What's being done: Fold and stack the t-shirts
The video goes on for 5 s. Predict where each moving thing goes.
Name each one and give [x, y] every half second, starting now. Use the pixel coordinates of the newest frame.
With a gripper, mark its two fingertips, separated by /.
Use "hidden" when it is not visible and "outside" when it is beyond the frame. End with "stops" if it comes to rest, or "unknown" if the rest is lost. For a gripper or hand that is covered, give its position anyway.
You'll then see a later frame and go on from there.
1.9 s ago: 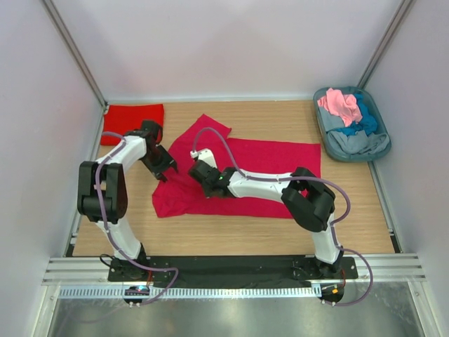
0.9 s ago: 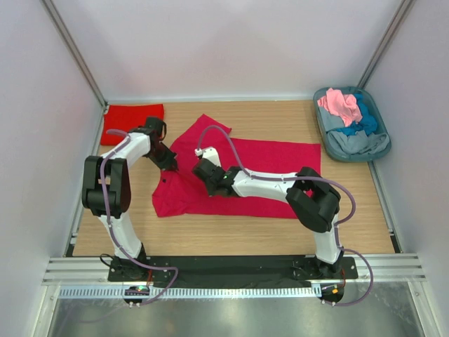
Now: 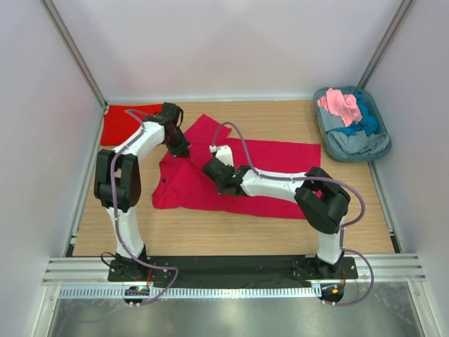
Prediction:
robot's left gripper: [188, 157]/[189, 157] [192, 152]/[194, 151] [163, 160]/[174, 155] [156, 202]/[167, 196] [156, 206]/[156, 206] [145, 209]/[149, 207] [154, 203]/[161, 198] [147, 211]/[147, 211] [134, 190]/[148, 182] [165, 129]/[176, 122] [177, 124]/[187, 120]
robot's right gripper: [225, 184]/[225, 184] [227, 182]/[227, 182] [253, 176]/[258, 176] [284, 201]/[287, 202] [291, 209]/[294, 210] [294, 211]/[297, 212] [292, 204]/[295, 205] [296, 210]/[299, 211] [296, 205]/[302, 207] [280, 162]/[293, 165] [275, 157]/[288, 161]

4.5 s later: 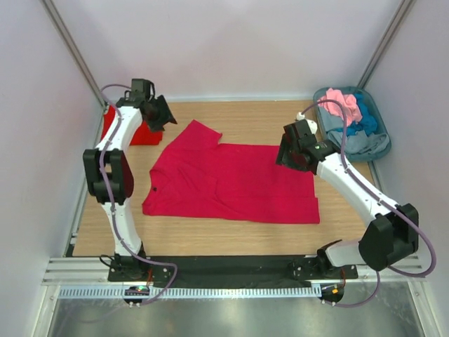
robot's left gripper: [165, 129]/[176, 122] [177, 124]/[187, 120] [190, 123]/[197, 119] [201, 124]/[201, 124] [199, 124]/[199, 124] [192, 122]/[192, 122] [190, 118]/[190, 118] stops
robot's right gripper: [280, 162]/[293, 165] [275, 157]/[288, 161] [277, 158]/[289, 162] [301, 146]/[312, 152] [305, 147]/[315, 152] [307, 147]/[314, 150] [311, 149]/[311, 149] [309, 146]/[317, 149] [309, 143]/[316, 145] [310, 145]/[317, 148] [313, 147]/[313, 147]

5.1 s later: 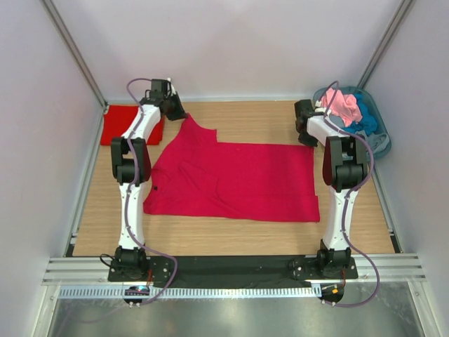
crimson t-shirt: [231, 176] [231, 176] [232, 178] [232, 179] [232, 179] [232, 179] [232, 179] [232, 179] [232, 183] [232, 189] [232, 191]
robot's left gripper: [187, 116]/[187, 116] [182, 115]/[182, 115] [179, 127]/[179, 127] [179, 132]/[179, 132] [179, 131]/[179, 131] [179, 131]/[179, 131] [178, 131]/[178, 131] [173, 130]/[173, 130] [168, 143]/[168, 143] [166, 160]/[166, 159] [164, 171]/[165, 170]
robot's right gripper: [313, 147]/[313, 147] [313, 145]/[313, 145] [311, 147]/[315, 149] [310, 142]/[315, 146] [311, 145]/[317, 149] [310, 145]/[316, 149] [313, 147]/[313, 147] [316, 147]/[316, 147] [321, 158]/[321, 158] [320, 184]/[320, 184] [319, 190]/[321, 191]

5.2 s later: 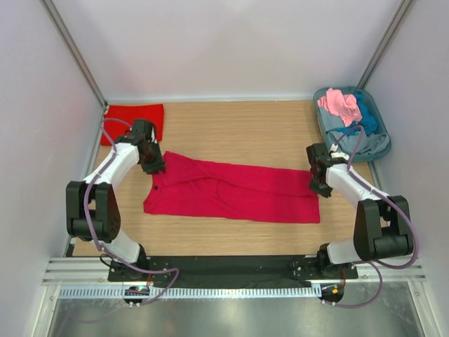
robot's left gripper: [160, 173]/[164, 171] [160, 167]/[169, 163] [164, 185]/[173, 181] [161, 188]/[171, 184] [162, 169]/[172, 165] [165, 180]/[174, 176] [164, 183]/[174, 180] [165, 181]/[174, 177] [169, 179]/[170, 179] [165, 171]/[165, 171] [166, 187]/[166, 187]
robot's right gripper: [319, 192]/[324, 195] [310, 191]/[318, 196] [316, 196]/[318, 196] [319, 193]/[325, 195] [289, 171]/[298, 174] [226, 163]/[233, 163] [199, 170]/[206, 170] [198, 170]/[200, 170] [199, 170]/[199, 170] [202, 171]/[202, 171] [205, 176]/[205, 176]

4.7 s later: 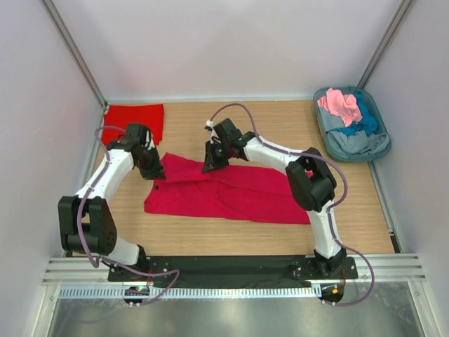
robot's left gripper: [165, 178]/[165, 178] [165, 194]/[165, 194] [151, 204]/[157, 202] [166, 182]/[174, 179] [165, 174]/[173, 171] [168, 176]/[178, 173] [195, 188]/[206, 189] [201, 192]/[208, 193] [190, 201]/[197, 201] [164, 208]/[172, 205] [166, 199]/[171, 197]
robot's right gripper: [204, 172]/[204, 172] [207, 184]/[207, 184] [213, 198]/[217, 197] [241, 181]/[247, 181] [288, 184]/[293, 185] stops

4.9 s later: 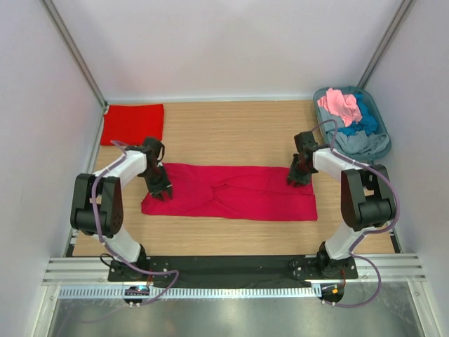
crimson t-shirt: [230, 192] [230, 192] [230, 192] [230, 192] [230, 192] [231, 192] [233, 191] [243, 184] [252, 175] stops
robot's left gripper: [165, 200]/[171, 197] [166, 199]/[171, 197] [163, 194]/[163, 194] [161, 196]/[161, 196] [158, 189]/[162, 188] [165, 192]/[172, 189] [168, 191]/[176, 188] [186, 164]/[195, 160] [200, 139]/[210, 134] [196, 152]/[207, 147] [198, 149]/[208, 144]
robot's right gripper: [289, 184]/[294, 186] [289, 184]/[294, 186] [292, 184]/[296, 185] [293, 184]/[297, 185] [292, 184]/[297, 186] [294, 189]/[300, 191] [301, 195]/[307, 197] [313, 197]/[319, 201] [308, 189]/[313, 191] [306, 209]/[310, 211] [289, 212]/[289, 212]

